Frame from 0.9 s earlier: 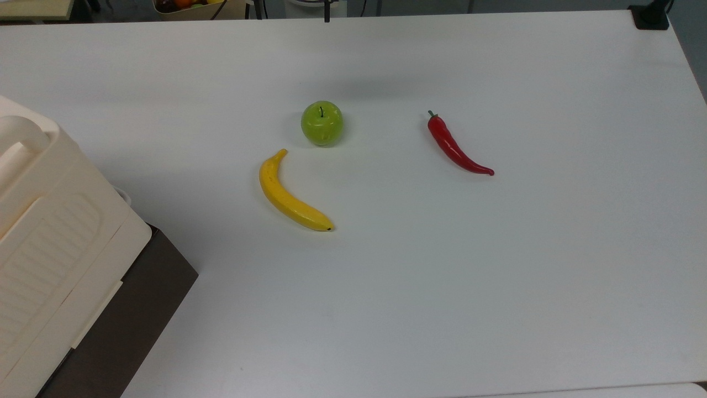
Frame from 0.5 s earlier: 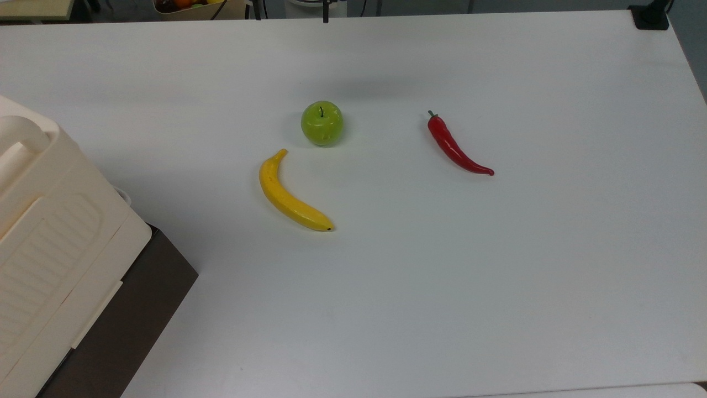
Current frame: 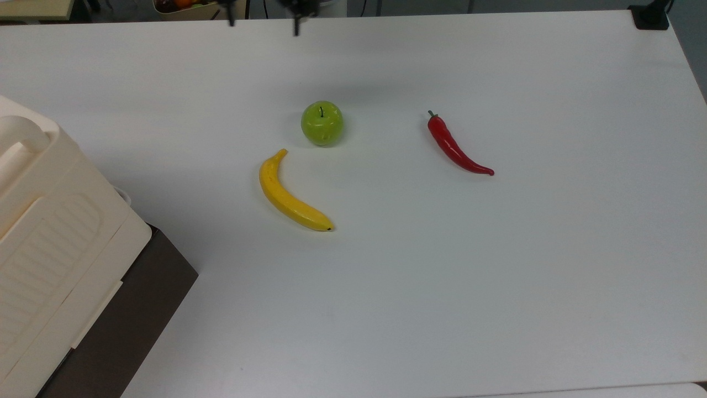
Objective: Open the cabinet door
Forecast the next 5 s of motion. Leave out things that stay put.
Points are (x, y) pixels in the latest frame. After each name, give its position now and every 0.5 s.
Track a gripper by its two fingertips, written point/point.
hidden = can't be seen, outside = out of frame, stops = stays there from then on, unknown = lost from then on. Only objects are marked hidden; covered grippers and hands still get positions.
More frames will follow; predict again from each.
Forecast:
cream cabinet door: hidden hidden hidden hidden hidden hidden hidden (63, 151) (66, 146) (67, 142) (68, 137)
gripper: (235, 24)/(294, 33) (139, 55)/(195, 79) (95, 99)/(150, 125) (60, 129)/(113, 158) (68, 156)/(108, 178) (82, 166)/(102, 177) (90, 170)/(98, 175) (93, 166)/(102, 171) (99, 148)/(115, 158) (82, 97)/(138, 129) (45, 80)/(108, 110)

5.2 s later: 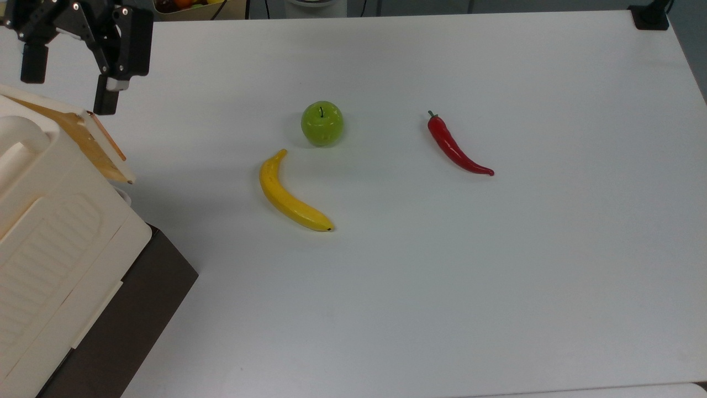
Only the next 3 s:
cream cabinet door: (69, 136) (69, 133) (68, 120) (62, 88) (52, 45) (40, 34) (29, 30)
gripper: (33, 84)/(98, 112) (38, 115)/(102, 143) (36, 109)/(99, 138) (52, 54)/(118, 84) (68, 22)/(141, 42) (176, 46)/(245, 55) (253, 55)/(314, 59)

